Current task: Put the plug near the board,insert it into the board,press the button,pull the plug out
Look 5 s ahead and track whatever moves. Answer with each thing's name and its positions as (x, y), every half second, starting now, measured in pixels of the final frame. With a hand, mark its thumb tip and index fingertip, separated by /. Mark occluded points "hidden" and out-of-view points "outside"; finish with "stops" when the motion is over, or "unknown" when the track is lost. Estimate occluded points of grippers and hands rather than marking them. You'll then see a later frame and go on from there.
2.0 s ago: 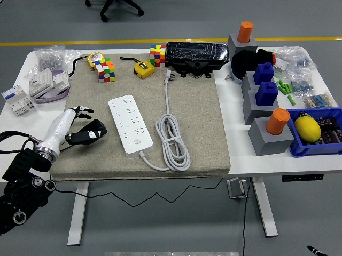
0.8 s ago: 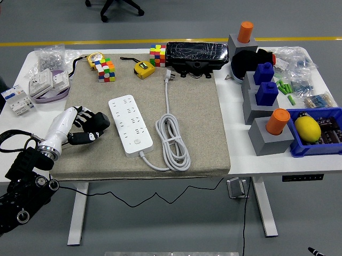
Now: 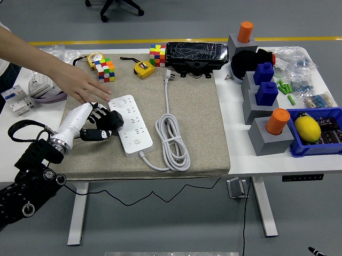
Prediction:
left robot hand: (113, 133)/(110, 114) (113, 133)/(110, 115) (114, 133)/(111, 115) (114, 134)/(111, 115) (113, 135)/(110, 116) (113, 134)/(109, 113) (112, 130)/(107, 104) (124, 137)/(113, 116) (129, 137)/(120, 116) (136, 135)/(128, 116) (142, 135)/(134, 115)
human hand on the left: (97, 93)/(111, 93) (104, 99)/(121, 102) stops

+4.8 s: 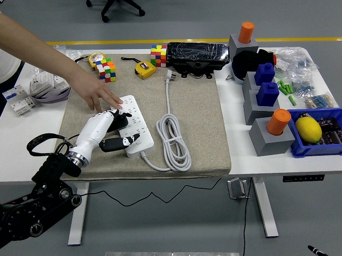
left robot hand: (139, 135)/(132, 115) (145, 134)/(138, 114) (154, 138)/(147, 118) (158, 152)/(153, 132) (150, 161)/(145, 141) (145, 162)/(140, 141) (148, 154)/(142, 134) (155, 136)/(148, 118) (155, 138)/(147, 121) (151, 145)/(144, 129) (147, 153)/(139, 138)
human hand on the left: (105, 100)/(123, 102) (105, 100)/(123, 103) (104, 100)/(122, 103) (96, 103)/(113, 104) (96, 109)/(110, 114) (110, 112)/(124, 127) (111, 111)/(122, 126) (111, 111)/(121, 125) (110, 111)/(120, 124) (69, 98)/(79, 104) outside
human hand on the right: outside outside outside outside (58, 47)/(71, 50) (102, 96)/(121, 100) (103, 104)/(115, 111) (103, 104)/(115, 111) (103, 104)/(116, 111) (104, 103)/(118, 109) (105, 100)/(119, 107)

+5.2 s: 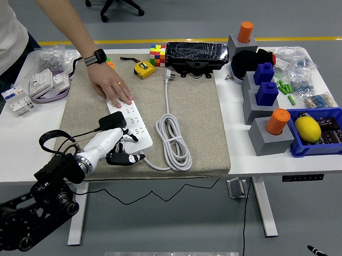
black power adapter plug: (113, 122) (113, 122) (112, 122) (112, 122) (112, 122) (112, 121) (111, 118) (101, 116) (94, 127) (91, 132) (91, 132)
left robot hand: (145, 156)/(137, 141) (143, 158)/(137, 142) (143, 138)/(136, 120) (124, 120)/(116, 104) (123, 128)/(115, 110) (122, 129)/(116, 112) (121, 125)/(114, 109) (110, 123)/(104, 107) (104, 133)/(97, 118) (100, 135)/(93, 115) (100, 125)/(92, 103)
human hand on the right: (105, 99)/(119, 107) (103, 97)/(118, 106) (102, 93)/(115, 104) (102, 94)/(115, 104) (105, 97)/(117, 109) (106, 98)/(118, 109) (106, 98)/(118, 109) (86, 87)/(94, 98) (20, 61)/(25, 66) outside outside

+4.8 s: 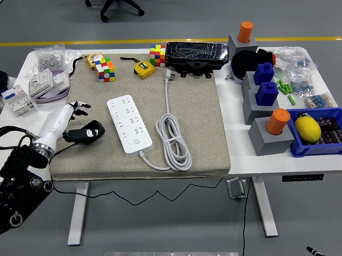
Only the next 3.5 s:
left robot hand: (98, 131)/(91, 107) (102, 115)/(93, 97) (104, 101)/(95, 89) (106, 97)/(97, 86) (107, 101)/(98, 89) (105, 104)/(97, 92) (103, 105)/(95, 94) (103, 105)/(94, 94)
right robot hand: (302, 255)/(307, 248) (303, 255)/(308, 245) (304, 255)/(308, 241) (303, 255)/(308, 236) (302, 255)/(307, 239) (300, 255)/(305, 242) stops

